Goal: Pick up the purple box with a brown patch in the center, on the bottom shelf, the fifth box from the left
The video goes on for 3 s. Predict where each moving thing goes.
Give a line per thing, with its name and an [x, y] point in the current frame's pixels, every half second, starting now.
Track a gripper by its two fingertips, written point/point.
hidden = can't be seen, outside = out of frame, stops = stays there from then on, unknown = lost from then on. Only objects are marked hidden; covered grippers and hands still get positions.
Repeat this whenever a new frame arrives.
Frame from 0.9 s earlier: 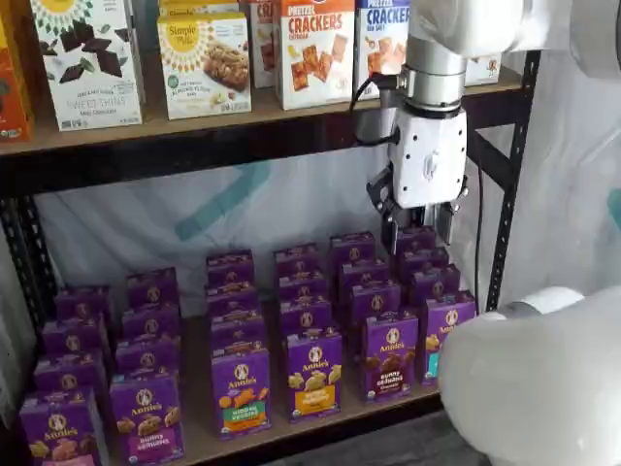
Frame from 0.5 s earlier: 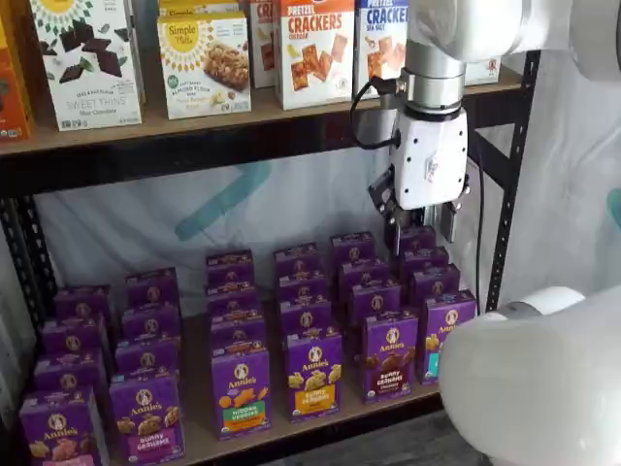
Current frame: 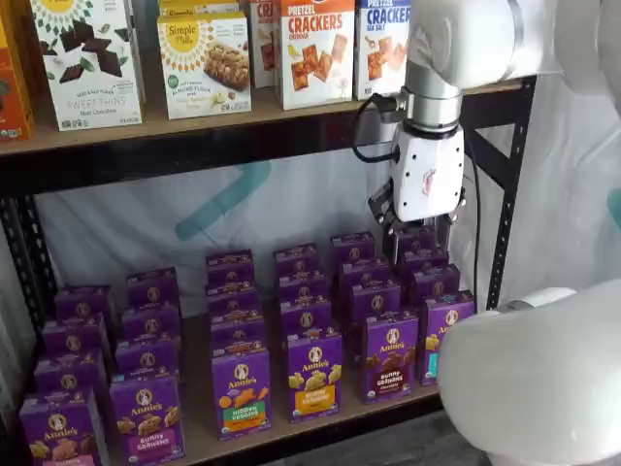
robot gripper: [392, 263]/[444, 250] [385, 283]/[436, 273] [382, 303]/[429, 294] [378, 323]/[423, 315] [374, 335]/[418, 327] [372, 340]/[415, 331] [372, 338]/[412, 330]

